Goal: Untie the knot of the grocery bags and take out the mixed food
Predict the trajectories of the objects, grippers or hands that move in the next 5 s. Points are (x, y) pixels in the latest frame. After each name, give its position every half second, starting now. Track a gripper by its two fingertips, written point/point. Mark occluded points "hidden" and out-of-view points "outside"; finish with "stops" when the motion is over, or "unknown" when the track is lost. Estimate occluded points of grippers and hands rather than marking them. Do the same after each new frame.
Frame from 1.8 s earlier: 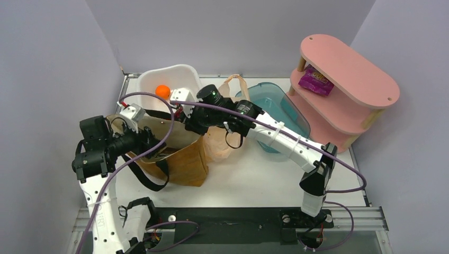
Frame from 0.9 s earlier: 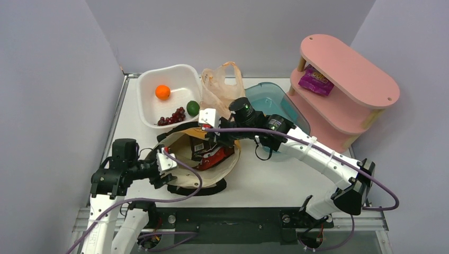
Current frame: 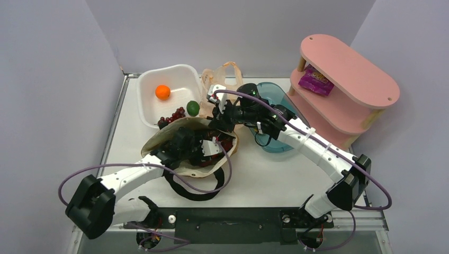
tan Trader Joe's tote bag: (192, 150) (195, 150) (197, 144) (197, 142) (197, 141) stops
brown potato chip bag: (205, 147) (210, 143) (208, 124) (206, 116) (203, 110) (201, 103) (199, 103) (206, 111) (210, 111) (205, 116) (210, 130)
red Doritos bag: (216, 150) (213, 154) (211, 150) (210, 148) (211, 146) (212, 141) (213, 140) (211, 146) (213, 142) (212, 143) (210, 147)
robot's left gripper: (200, 139)/(204, 152) (201, 133)/(201, 135) (190, 105)/(191, 106) (192, 101)/(193, 102) (190, 89)/(191, 90) (187, 83)/(188, 84) (183, 81)/(184, 83) (194, 93)/(195, 95) (188, 119)/(190, 129) (182, 78)/(188, 89) (205, 114)/(209, 125)
robot's right gripper: (209, 125)/(209, 124) (210, 121)/(211, 120) (215, 111)/(223, 105) (224, 96)/(235, 85) (212, 117)/(218, 108) (213, 115)/(223, 102) (215, 112)/(226, 100) (215, 108)/(215, 107) (217, 104)/(218, 103) (217, 109)/(217, 108) (216, 114)/(217, 112)

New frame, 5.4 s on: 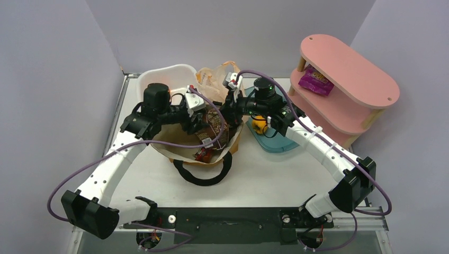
brown potato chip bag: (214, 128) (213, 127) (202, 119) (205, 119) (207, 120) (209, 121) (213, 112) (241, 54) hidden (330, 45) (327, 49)
red Doritos bag: (209, 149) (209, 149) (210, 147) (210, 146) (210, 147) (211, 148) (216, 143) (219, 140) stops
robot's left gripper: (205, 110)/(209, 124) (202, 110)/(206, 120) (196, 111)/(196, 112) (200, 110)/(201, 112) (197, 112)/(197, 114) (196, 105)/(198, 113) (173, 118)/(180, 128) (171, 110)/(177, 116) stops
robot's right gripper: (213, 116)/(214, 114) (213, 119)/(213, 118) (218, 117)/(224, 99) (210, 123)/(219, 102) (217, 120)/(225, 99) (213, 118)/(213, 115) (222, 112)/(223, 108) (244, 59)/(248, 56) (339, 16)/(346, 14) (329, 43)/(332, 39) (318, 57)/(333, 38)

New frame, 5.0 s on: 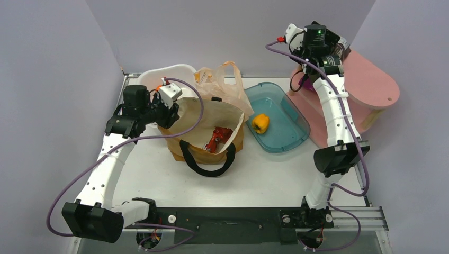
tan Trader Joe's tote bag: (203, 132) (203, 132) (203, 132) (202, 141) (202, 143) (203, 143) (201, 139) (202, 139) (205, 134) (206, 151) (217, 186)
red Doritos bag: (219, 140) (219, 140) (219, 140) (215, 150) (214, 152) (212, 153) (213, 137) (215, 118) (227, 91) (229, 92) (227, 104)
robot's left gripper: (172, 110)/(179, 116) (172, 110)/(179, 116) (175, 112)/(181, 118) (182, 127)/(186, 134) (182, 131)/(186, 138) (182, 130)/(188, 139) (179, 118)/(188, 126) (179, 112)/(188, 120) (176, 107)/(185, 114) (187, 101)/(194, 115) (191, 97)/(198, 113)
robot's right gripper: (317, 58)/(332, 38) (302, 64)/(318, 45) (266, 72)/(282, 56) (220, 138)/(220, 129) (225, 152)/(219, 137) (226, 151)/(222, 145) (221, 125)/(221, 124) (218, 104)/(219, 102) (235, 73)/(236, 73) (238, 73)/(239, 72) (234, 86)/(235, 85)

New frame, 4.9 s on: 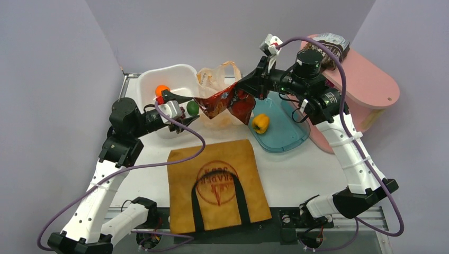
red Doritos bag: (227, 103) (228, 109) (227, 115) (225, 122) (254, 94) (288, 83) (346, 77) (369, 71) stops
robot's left gripper: (192, 98)/(199, 114) (204, 106)/(208, 122) (196, 104)/(197, 106) (206, 106)/(207, 109) (192, 86)/(198, 93) (203, 85)/(209, 94) (209, 87)/(215, 97) (210, 88)/(216, 97) (209, 87)/(215, 97) (209, 87)/(215, 97) (206, 98)/(214, 108)
robot's right gripper: (235, 84)/(236, 83) (230, 92)/(231, 91) (249, 123)/(254, 104) (226, 126)/(230, 105) (258, 89)/(259, 88) (302, 73)/(304, 72) (365, 66)/(368, 66) (391, 54)/(393, 55) (386, 53)/(388, 54) (388, 65)/(406, 72) (384, 54)/(410, 63)

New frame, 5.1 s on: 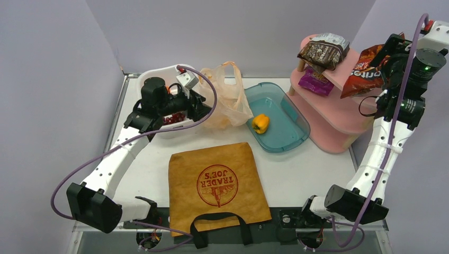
peach plastic grocery bag: (224, 99) (224, 99) (223, 98) (222, 76) (220, 60) (216, 70) (217, 77) (218, 83) (214, 97) (218, 107) (217, 96)
robot's left gripper: (206, 99)/(213, 108) (187, 94)/(196, 99) (178, 99)/(188, 104) (180, 105)/(189, 114) (191, 94)/(199, 107) (202, 95)/(211, 107) (195, 85)/(196, 85) (187, 82)/(188, 83) (204, 88)/(205, 89) (214, 88)/(214, 90) (165, 65)/(173, 74)
robot's right gripper: (382, 50)/(409, 58) (277, 74)/(295, 62) (224, 118)/(229, 105) (227, 73)/(228, 72) (225, 66)/(226, 65) (220, 70)/(221, 69) (223, 76)/(224, 75) (240, 85)/(254, 73) (240, 98)/(254, 62) (207, 118)/(208, 101) (229, 92)/(230, 91)

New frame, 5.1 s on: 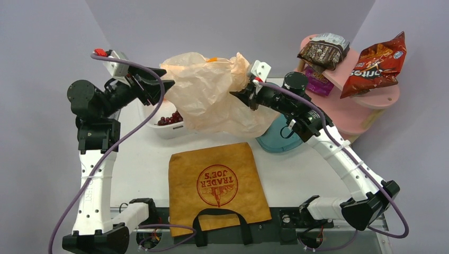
peach plastic grocery bag: (217, 95) (227, 91) (222, 83) (218, 83) (213, 87) (207, 88) (221, 97) (240, 95) (256, 97) (263, 107) (266, 110)
robot's left gripper: (166, 70)/(174, 80) (215, 94)/(219, 105) (204, 76)/(217, 91) (212, 79)/(223, 95) (202, 86)/(204, 87) (205, 84)/(206, 84) (222, 106)/(222, 107) (210, 100)/(212, 105) (213, 157)/(213, 175) (217, 194)/(211, 210) (215, 206)/(207, 220)
robot's right gripper: (229, 91)/(230, 90) (209, 85)/(210, 83) (206, 83)/(206, 82) (196, 90)/(196, 89) (218, 83)/(221, 75) (213, 109)/(222, 77) (218, 113)/(216, 87) (231, 98)/(232, 96) (260, 95)/(262, 93) (264, 101)/(266, 99) (269, 103)/(271, 102)

